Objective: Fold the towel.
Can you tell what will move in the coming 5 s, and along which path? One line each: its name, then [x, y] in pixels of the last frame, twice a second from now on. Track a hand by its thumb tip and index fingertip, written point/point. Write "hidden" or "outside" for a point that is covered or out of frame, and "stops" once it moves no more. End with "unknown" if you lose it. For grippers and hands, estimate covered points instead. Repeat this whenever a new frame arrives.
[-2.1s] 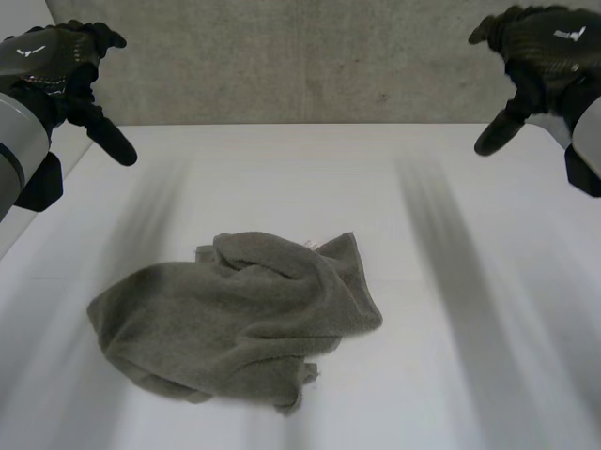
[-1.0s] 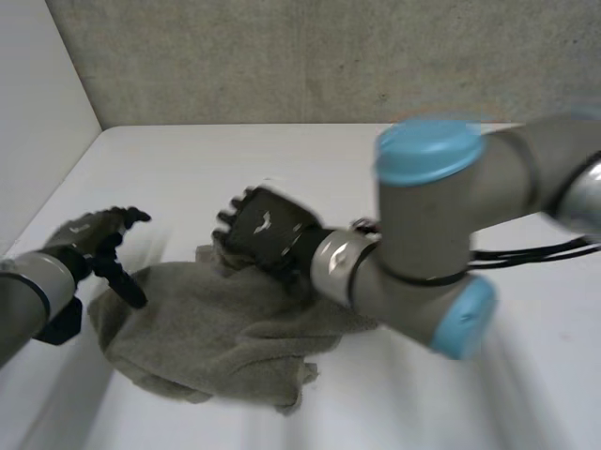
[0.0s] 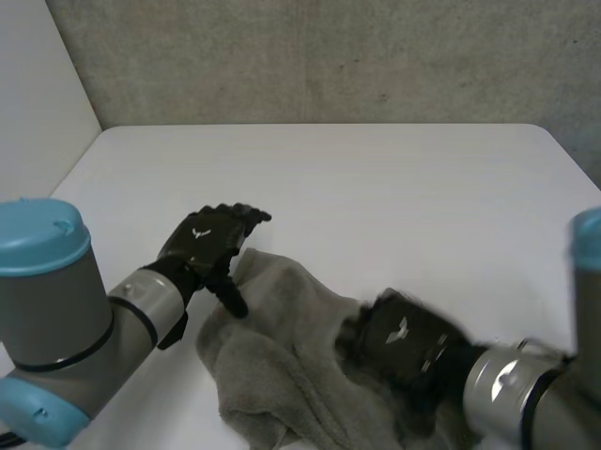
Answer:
grey towel: [329, 373] [342, 371] [344, 357] [296, 315] [248, 273] [200, 232] [221, 172] [243, 113] [268, 137] [295, 258] [308, 267]
left robot hand: [242, 313]/[270, 217] [239, 315]/[278, 247] [244, 266]/[261, 240] [193, 250]/[208, 225] [143, 234]/[155, 210] [92, 217]/[102, 195] [93, 149]/[100, 125] [95, 80]/[98, 56] [105, 120]/[106, 97] [127, 280]/[132, 255] [145, 270]/[162, 210]
right robot hand: [406, 433]/[342, 356] [478, 375]/[425, 292] [432, 298]/[409, 272] [390, 278]/[366, 251] [347, 259]/[322, 230] [305, 239]/[279, 209] [386, 154]/[363, 130] [466, 68]/[447, 52] [493, 111]/[476, 98] [452, 294]/[435, 274] [468, 272]/[443, 226]

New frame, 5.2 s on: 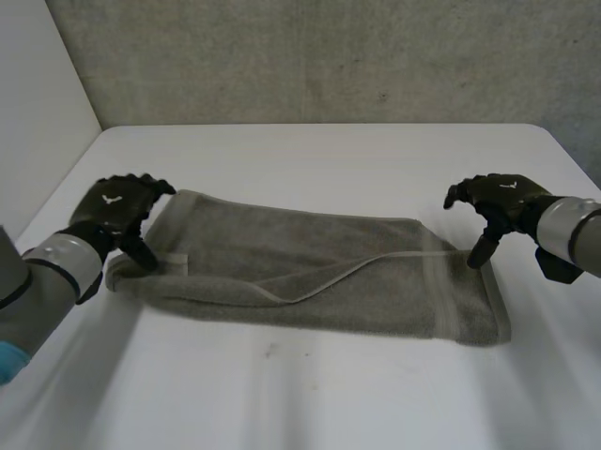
grey towel: [313, 271] [316, 268] [322, 267] [327, 276] [332, 284] [332, 286] [328, 281] [325, 283] [323, 284] [321, 250] [318, 208]
left robot hand: [152, 265]/[174, 192] [152, 283]/[170, 260] [131, 278]/[150, 263] [148, 276]/[171, 251] [164, 275]/[192, 239] [174, 277]/[191, 254] [164, 257]/[174, 240] [155, 272]/[171, 243] [142, 282]/[164, 244] [100, 231]/[115, 201] [50, 166]/[58, 148]
right robot hand: [474, 263]/[446, 206] [483, 262]/[468, 247] [491, 234]/[472, 217] [501, 281]/[480, 262] [512, 328]/[488, 307] [512, 330]/[488, 308] [516, 320]/[492, 299] [512, 325]/[488, 305] [510, 329]/[487, 308] [546, 257]/[527, 236] [591, 166]/[579, 146]

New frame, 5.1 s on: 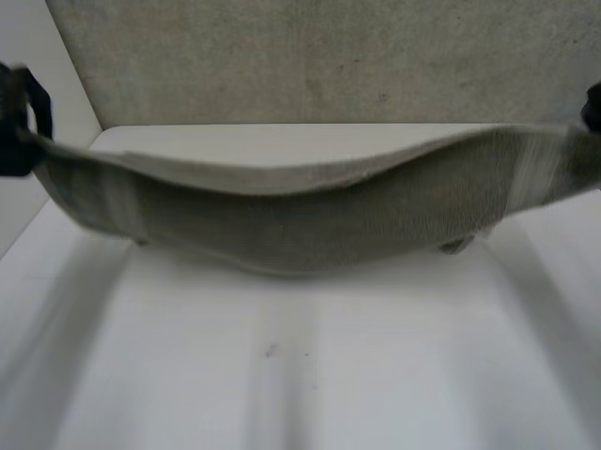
grey towel: [317, 200] [315, 197] [312, 193] [310, 190] [329, 228] [345, 258] [344, 256] [344, 254] [364, 253] [360, 258] [340, 262]
left robot hand: [40, 153]/[46, 137] [71, 171]/[77, 157] [102, 190]/[108, 176] [132, 208]/[139, 196] [138, 211]/[144, 195] [144, 215]/[150, 192] [151, 226]/[156, 178] [158, 238]/[162, 164] [161, 247]/[165, 158] stops
right robot hand: [599, 148]/[589, 128] [557, 173]/[545, 154] [515, 197]/[502, 180] [472, 221]/[458, 205] [499, 233]/[484, 218] [522, 247]/[505, 231] [527, 267]/[510, 244] [532, 288]/[514, 258] [562, 285]/[555, 250] [419, 216]/[407, 185] [291, 215]/[263, 175]

